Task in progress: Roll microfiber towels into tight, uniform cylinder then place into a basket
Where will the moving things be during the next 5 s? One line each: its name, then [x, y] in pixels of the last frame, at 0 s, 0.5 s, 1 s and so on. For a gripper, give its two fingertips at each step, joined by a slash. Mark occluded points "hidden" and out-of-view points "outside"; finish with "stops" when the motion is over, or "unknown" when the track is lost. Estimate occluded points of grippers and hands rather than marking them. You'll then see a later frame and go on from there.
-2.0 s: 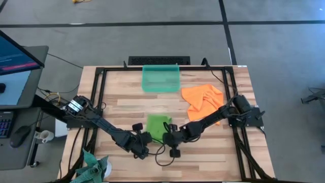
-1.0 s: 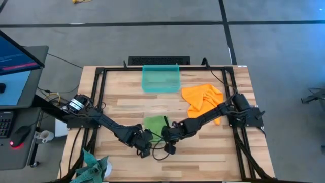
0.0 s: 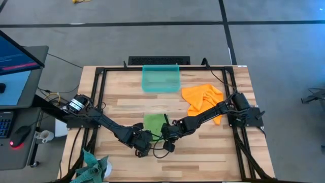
robot's left gripper: [146, 139]/[147, 143] [147, 146]/[147, 151] [153, 150]/[152, 155] [153, 145]/[152, 149] [152, 137]/[152, 141] [151, 131]/[151, 135] [147, 129]/[148, 133] stops
robot's right gripper: [166, 139]/[166, 139] [166, 139]/[166, 139] [166, 139]/[167, 139] [167, 139]/[167, 139] [167, 139]/[167, 139] [167, 139]/[167, 139] [166, 139]/[167, 136] [166, 139]/[168, 133] [174, 136]/[176, 130] [166, 145]/[166, 139] [165, 137]/[165, 137]

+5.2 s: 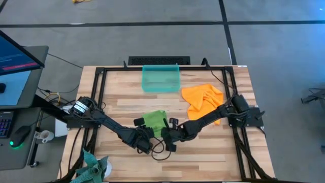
robot's left gripper: [147, 130]/[148, 134] [147, 130]/[148, 134] [147, 130]/[148, 134] [147, 130]/[147, 134] [142, 131]/[143, 136] [148, 138]/[148, 142] [151, 136]/[151, 142] [150, 132]/[150, 138] [149, 132]/[149, 137] [149, 136]/[149, 137] [149, 137]/[149, 137]

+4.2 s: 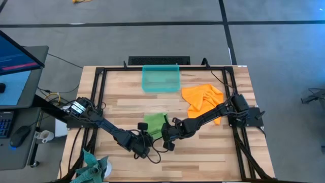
green microfiber towel: [156, 126] [157, 126] [157, 127] [157, 127] [157, 127] [157, 127] [155, 126] [154, 125] [155, 127] [157, 133] [158, 138]
robot's left gripper: [149, 135]/[149, 137] [149, 136]/[149, 137] [149, 137]/[149, 137] [148, 137]/[148, 138] [148, 138]/[148, 138] [148, 138]/[148, 139] [149, 137]/[148, 138] [149, 137]/[149, 138] [149, 134]/[148, 138] [146, 135]/[145, 139] [152, 147]/[151, 150]
robot's right gripper: [167, 136]/[167, 136] [164, 138]/[165, 136] [167, 136]/[168, 133] [180, 133]/[181, 130] [169, 143]/[168, 140] [167, 140]/[167, 132] [165, 135]/[166, 127] [164, 131]/[165, 128] [165, 136]/[165, 135] [167, 146]/[168, 146] [168, 145]/[168, 145]

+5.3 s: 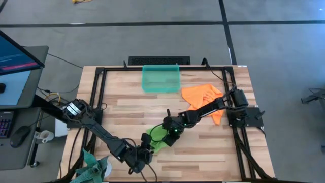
green microfiber towel: [157, 139] [158, 138] [159, 137] [159, 136] [160, 136] [161, 136] stops
robot's left gripper: [155, 148]/[154, 152] [152, 147]/[151, 151] [157, 149]/[156, 153] [155, 138]/[155, 142] [154, 135]/[153, 138] stops
robot's right gripper: [167, 144]/[168, 144] [168, 144]/[168, 144] [168, 145]/[168, 145] [168, 146]/[168, 145] [169, 148]/[169, 147] [167, 148]/[169, 146] [168, 150]/[171, 146] [175, 141]/[176, 134] [168, 152]/[169, 145] [166, 145]/[166, 145] [168, 140]/[168, 140]

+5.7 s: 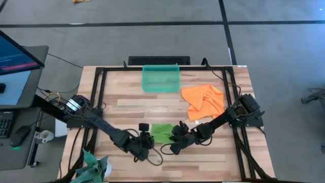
robot's left gripper: [154, 137]/[154, 140] [162, 137]/[162, 140] [159, 137]/[159, 141] [158, 138]/[158, 141] [158, 138]/[158, 142] [158, 138]/[158, 142] [158, 138]/[158, 142] [158, 138]/[158, 142] [158, 138]/[158, 141] [157, 136]/[157, 139] [151, 133]/[150, 136]
robot's right gripper: [170, 139]/[170, 139] [170, 139]/[170, 139] [171, 139]/[171, 139] [170, 141]/[172, 138] [175, 139]/[177, 134] [180, 153]/[180, 147] [172, 151]/[172, 146] [172, 147]/[171, 139] [171, 144]/[171, 136] [170, 143]/[171, 139] [170, 142]/[170, 140]

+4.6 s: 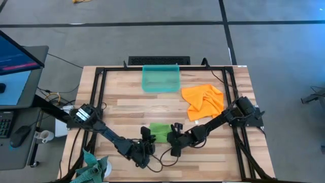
green microfiber towel: [160, 133] [160, 133] [160, 133] [159, 133] [159, 144] [159, 152] [159, 150] [158, 149] stops
robot's left gripper: [155, 136]/[155, 139] [150, 134]/[150, 137] [150, 136]/[148, 144] [150, 131]/[150, 138] [146, 147]/[146, 148] [144, 156]/[144, 157] [144, 155]/[145, 156] [144, 154]/[144, 155] [135, 151]/[136, 156] [149, 158]/[147, 162] [152, 150]/[152, 154]
robot's right gripper: [170, 142]/[170, 139] [170, 142]/[170, 140] [169, 142]/[169, 140] [169, 144]/[169, 142] [170, 158]/[170, 156] [170, 164]/[170, 162] [169, 153]/[170, 152] [167, 148]/[168, 148] stops

